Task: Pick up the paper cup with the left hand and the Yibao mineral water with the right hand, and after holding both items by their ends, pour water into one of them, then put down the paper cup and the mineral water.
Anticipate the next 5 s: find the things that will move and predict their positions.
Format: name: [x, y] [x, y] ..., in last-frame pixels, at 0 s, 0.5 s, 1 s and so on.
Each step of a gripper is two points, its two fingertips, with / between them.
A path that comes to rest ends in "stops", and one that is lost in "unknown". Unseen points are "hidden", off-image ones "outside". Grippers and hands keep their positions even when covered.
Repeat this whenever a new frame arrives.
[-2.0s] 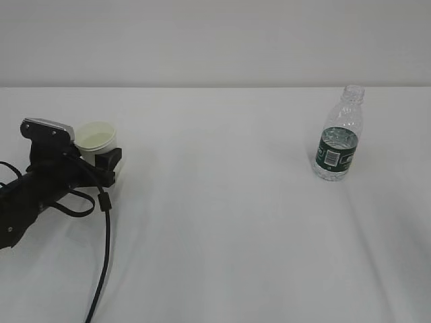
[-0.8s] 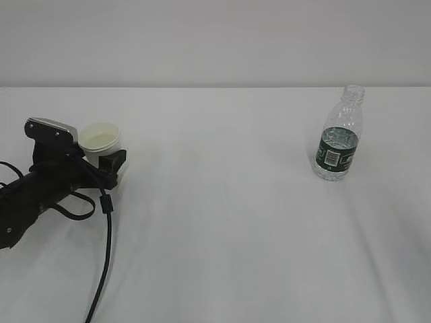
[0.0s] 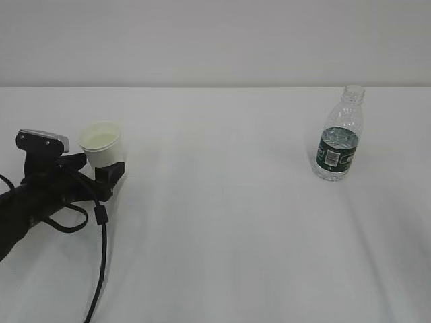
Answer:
robot's left gripper: [87, 160]/[120, 167] [78, 158]/[113, 166] [69, 132]/[104, 140] [57, 105]/[94, 114] [46, 87]/[84, 96] [28, 62]/[68, 72] [8, 39]/[50, 50] outside/[25, 23] outside outside outside

